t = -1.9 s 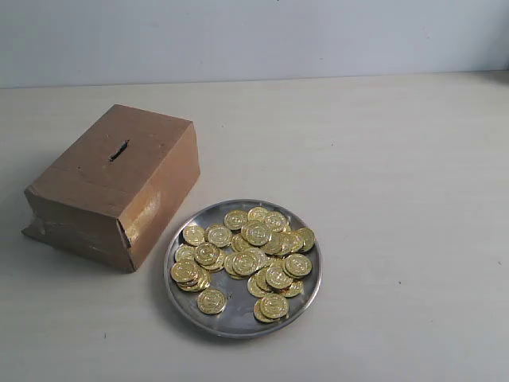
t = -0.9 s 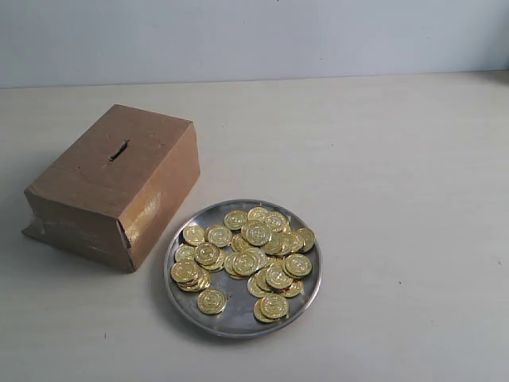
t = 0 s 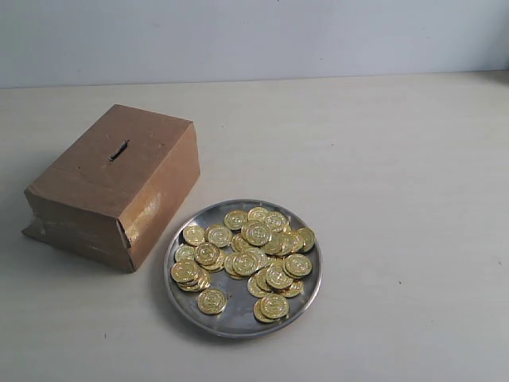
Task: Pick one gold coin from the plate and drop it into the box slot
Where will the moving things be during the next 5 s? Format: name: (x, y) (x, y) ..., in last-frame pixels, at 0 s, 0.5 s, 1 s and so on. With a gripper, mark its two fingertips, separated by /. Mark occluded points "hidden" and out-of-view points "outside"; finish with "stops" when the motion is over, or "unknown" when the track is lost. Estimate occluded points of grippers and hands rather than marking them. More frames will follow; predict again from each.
robot's right gripper: outside outside (485, 183)/(485, 183) (358, 179)/(358, 179) (265, 216)/(265, 216) (245, 271)/(253, 233) (234, 267)/(249, 227) (239, 270)/(242, 230) (240, 273)/(239, 233) (244, 281)/(245, 243) (246, 281)/(246, 244)

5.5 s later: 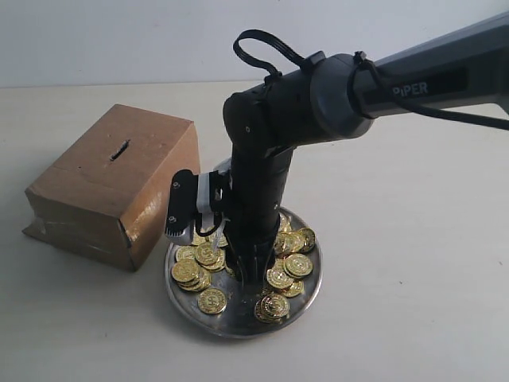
robot's right gripper: (244, 280)/(244, 243) (244, 282)/(244, 245) (244, 278)/(244, 249) (244, 278)/(244, 250) (239, 266)/(239, 238) (227, 286)/(230, 258) (193, 322)/(197, 293) (167, 305)/(174, 279) (225, 287)/(226, 260) (231, 266)/(234, 240) (229, 269)/(233, 243)

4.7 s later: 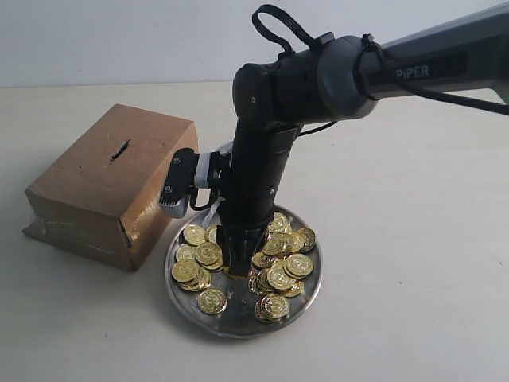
robot's left gripper: outside outside outside outside (109, 249)/(119, 215) (183, 237)/(196, 207) (191, 222)/(202, 200) (192, 221)/(202, 200) (194, 215)/(199, 206) (197, 209)/(197, 208) (196, 212)/(196, 211)
robot's right gripper: (231, 266)/(234, 240) (233, 274)/(236, 248) (221, 257)/(224, 230) (225, 259)/(227, 231) (221, 243)/(223, 214) (210, 243)/(212, 213) (201, 234)/(204, 204) (199, 229)/(202, 199) (193, 227)/(197, 198) (193, 226)/(197, 197) (202, 215)/(204, 206)

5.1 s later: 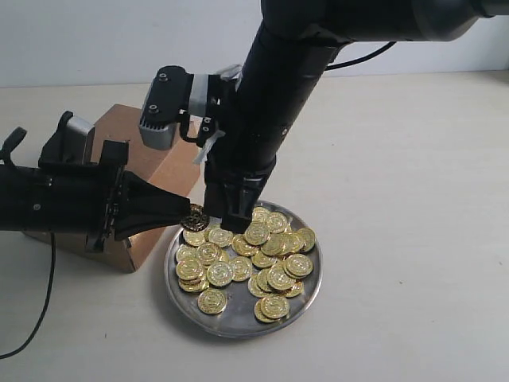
gold coin: (195, 217) (181, 190) (117, 128) (84, 105) (109, 130) (116, 146) hidden hidden hidden hidden hidden
robot's left gripper: (196, 212)/(196, 211) (190, 184)/(191, 183) (112, 114)/(113, 114) (75, 97)/(77, 97) (114, 126)/(116, 127) (119, 137)/(120, 137) (120, 147)/(126, 148) (104, 120)/(132, 126) (64, 55)/(65, 55) outside outside
robot's right gripper: (212, 213)/(213, 204) (239, 134)/(239, 134) (287, 115)/(288, 114) (297, 100)/(297, 99) (297, 100)/(297, 99) (297, 100)/(297, 99) (297, 100)/(297, 100) (297, 100)/(297, 100) (307, 193)/(308, 193) (375, 89)/(376, 89) outside

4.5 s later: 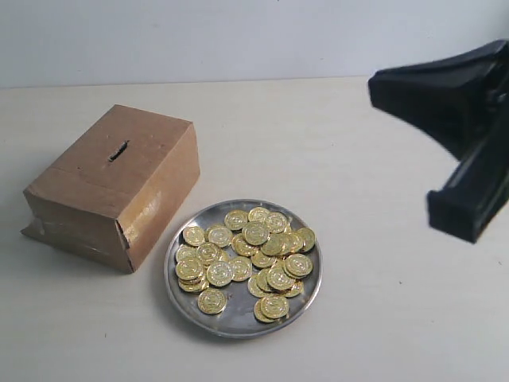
robot's right gripper: (375, 89)/(376, 89) outside outside outside outside outside outside outside outside stops

